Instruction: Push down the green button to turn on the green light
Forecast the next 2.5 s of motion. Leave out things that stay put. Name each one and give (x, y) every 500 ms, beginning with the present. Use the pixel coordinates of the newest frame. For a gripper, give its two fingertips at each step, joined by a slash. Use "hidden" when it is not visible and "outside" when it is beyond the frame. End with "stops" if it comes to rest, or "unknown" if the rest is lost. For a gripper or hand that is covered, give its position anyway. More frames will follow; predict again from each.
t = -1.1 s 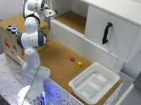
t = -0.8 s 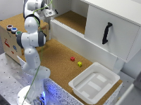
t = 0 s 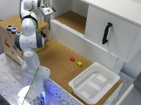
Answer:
gripper: (41, 20)/(34, 23) (36, 21)/(28, 23) (28, 22)/(19, 23) (22, 23)/(13, 23) (20, 23)/(15, 24) (18, 26)/(18, 26)

